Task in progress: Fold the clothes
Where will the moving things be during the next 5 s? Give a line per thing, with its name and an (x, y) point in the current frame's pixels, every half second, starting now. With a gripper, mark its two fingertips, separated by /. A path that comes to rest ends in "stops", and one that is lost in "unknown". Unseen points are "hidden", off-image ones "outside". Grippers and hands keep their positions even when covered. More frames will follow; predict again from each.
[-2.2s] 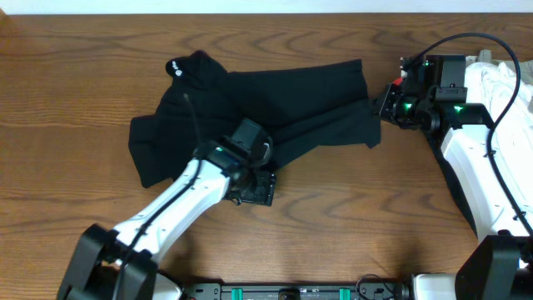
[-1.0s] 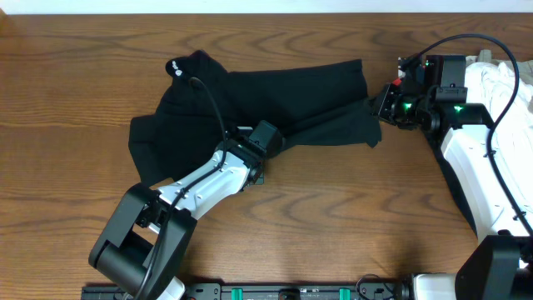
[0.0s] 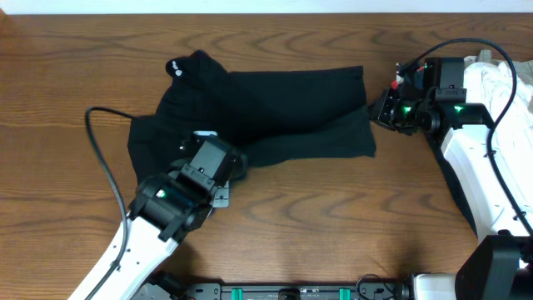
black t-shirt: (242, 123) (242, 124) (242, 125) (245, 128) (247, 132) (247, 133) (247, 133) (247, 133) (247, 134) (247, 137) (247, 140)
robot's left gripper: (204, 176)/(207, 176) (226, 188)/(241, 192) (227, 204)/(252, 214) (222, 215)/(223, 215) (235, 176)/(240, 179) (230, 188)/(240, 191) (262, 215)/(271, 221) (248, 211)/(269, 222) (259, 219)/(263, 222) (248, 219)/(249, 220) (231, 175)/(234, 177)
robot's right gripper: (364, 109)/(364, 109) (365, 109)/(365, 109) (365, 109)/(367, 110) (365, 108)/(368, 110) (365, 108)/(368, 110) (364, 111)/(369, 114) (365, 111)/(370, 114) (365, 112)/(371, 115) (365, 112)/(371, 115) (366, 115)/(371, 117) (371, 123)/(377, 125)

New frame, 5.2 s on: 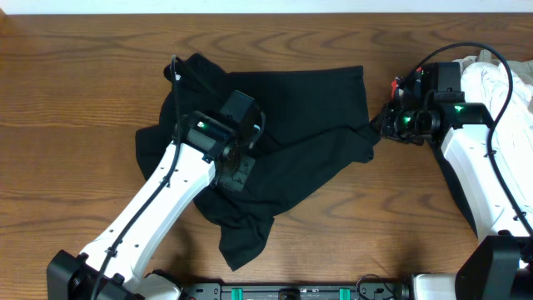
robot's left gripper: (227, 172)/(238, 178) (271, 217)/(282, 225) (262, 227)/(277, 238) (269, 225)/(276, 230) (257, 227)/(258, 228) (238, 197)/(239, 197) (228, 212)/(229, 212) (174, 175)/(175, 174) (186, 162)/(195, 162) (239, 209)/(246, 211) (235, 207)/(251, 213)

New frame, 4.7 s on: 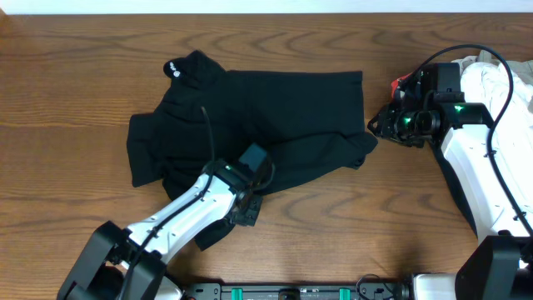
black t-shirt: (241, 137) (241, 137) (241, 136) (240, 133) (240, 131) (238, 134) (236, 138) (235, 140) (235, 135) (236, 127) (233, 132)
robot's left gripper: (237, 213)/(245, 216) (235, 207)/(251, 213) (233, 198)/(238, 200) (224, 210)/(225, 210) (215, 204)/(216, 204) (209, 209)/(210, 210) (173, 205)/(174, 205) (159, 188)/(160, 188) stops
robot's right gripper: (370, 125)/(382, 129) (371, 126)/(381, 130) (371, 127)/(381, 131) (371, 128)/(382, 132) (376, 133)/(386, 137) (353, 151)/(367, 155) (342, 153)/(358, 157) (328, 159)/(341, 159) (328, 161)/(328, 161) (372, 118)/(372, 118) (338, 132)/(347, 135)

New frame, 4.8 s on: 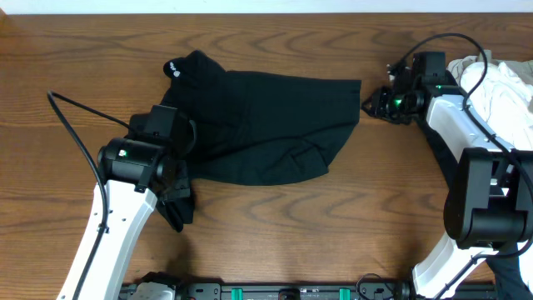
robot's right gripper: (361, 107)/(370, 110) (308, 159)/(321, 159) (334, 154)/(334, 154) (355, 140)/(355, 140) (350, 142)/(350, 142) (344, 125)/(348, 131) (330, 144)/(344, 147) (328, 152)/(329, 152) (336, 139)/(336, 139) (340, 158)/(342, 159) (323, 152)/(330, 154)

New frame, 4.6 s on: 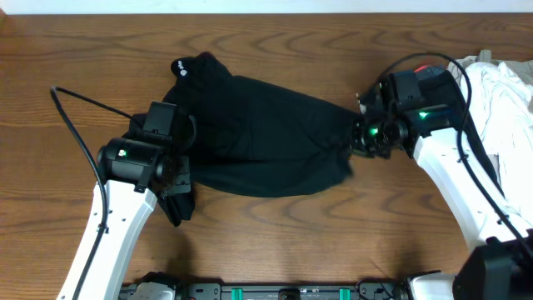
robot's right gripper: (337, 141)/(339, 142) (319, 162)/(328, 164) (311, 180)/(324, 173) (319, 183)/(328, 177) (321, 184)/(326, 180) (312, 190)/(325, 179) (320, 181)/(320, 181) (323, 173)/(330, 169) (308, 191)/(321, 179) (313, 189)/(323, 181) (319, 185)/(319, 185)

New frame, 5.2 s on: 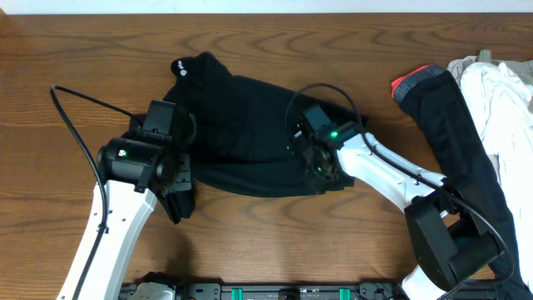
black t-shirt: (237, 140) (237, 140) (237, 140) (237, 140) (237, 140) (237, 140) (237, 140) (237, 140) (237, 140) (237, 138) (236, 125)
robot's left gripper: (163, 174)/(165, 174) (163, 174)/(165, 174) (163, 174)/(165, 174) (163, 174)/(165, 174) (163, 174)/(165, 174) (163, 174)/(165, 174) (164, 173)/(165, 173) (164, 173)/(165, 173) (164, 173)/(165, 173) (163, 173)/(165, 173) (147, 140)/(148, 140)
robot's right gripper: (314, 175)/(314, 175) (319, 149)/(319, 149) (319, 149)/(329, 144) (317, 156)/(327, 151) (315, 171)/(325, 166) (308, 172)/(323, 163) (309, 170)/(320, 163) (311, 168)/(322, 161) (315, 169)/(317, 168) (325, 144)/(325, 144) (347, 134)/(347, 134)

